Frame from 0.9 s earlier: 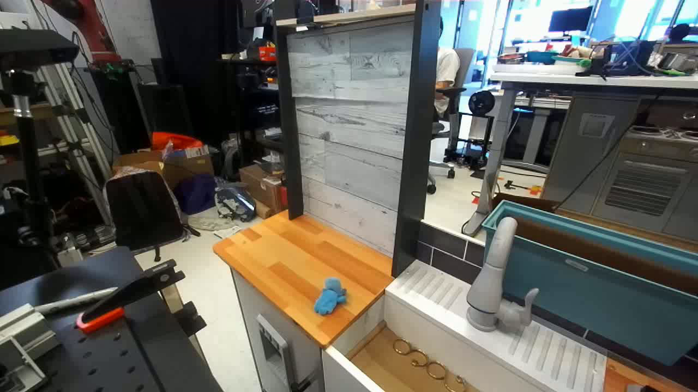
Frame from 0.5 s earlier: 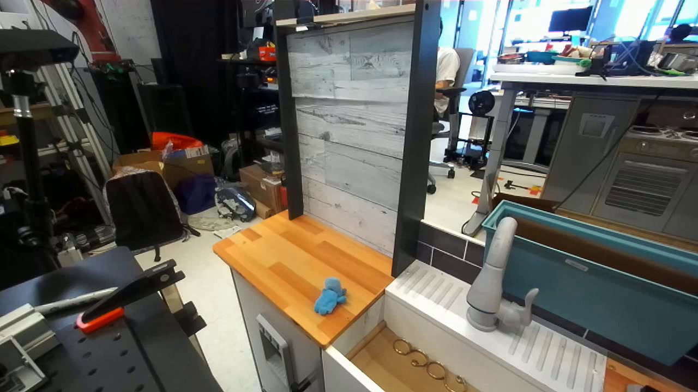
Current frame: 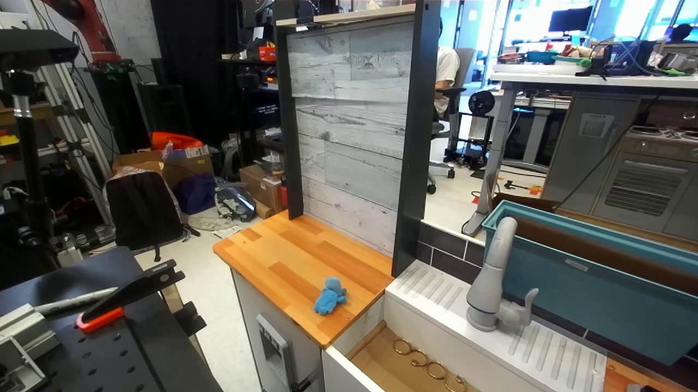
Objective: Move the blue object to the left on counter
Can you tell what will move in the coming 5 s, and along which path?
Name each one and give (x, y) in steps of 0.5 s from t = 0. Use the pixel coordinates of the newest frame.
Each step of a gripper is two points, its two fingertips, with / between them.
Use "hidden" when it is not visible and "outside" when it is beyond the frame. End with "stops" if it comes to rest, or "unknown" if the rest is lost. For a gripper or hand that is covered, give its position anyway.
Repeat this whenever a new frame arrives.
gripper: outside outside outside outside/(139, 3) (286, 112)/(233, 121) (334, 196)/(279, 191) (359, 268)/(307, 251) (362, 306)/(314, 289) (355, 315)/(310, 305) (355, 306)/(318, 302) (342, 300)/(331, 299)

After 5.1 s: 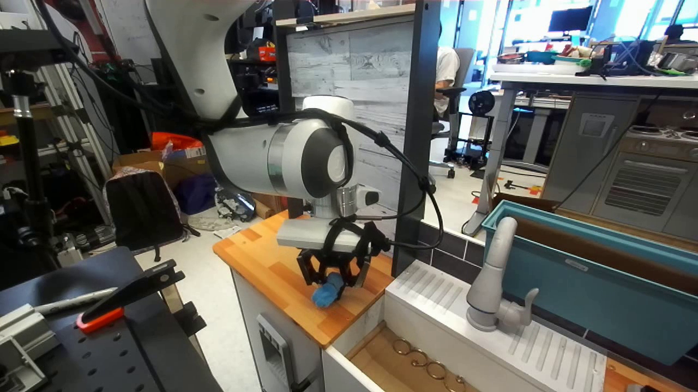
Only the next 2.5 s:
blue plush toy: (327, 291) (314, 266) (294, 243) (289, 250) (288, 255) (288, 256)
gripper: (339, 300)/(332, 299) (326, 277)/(321, 276) (304, 252)/(300, 251) (299, 262)/(295, 261) (307, 259)/(285, 256) (303, 243)/(268, 242)

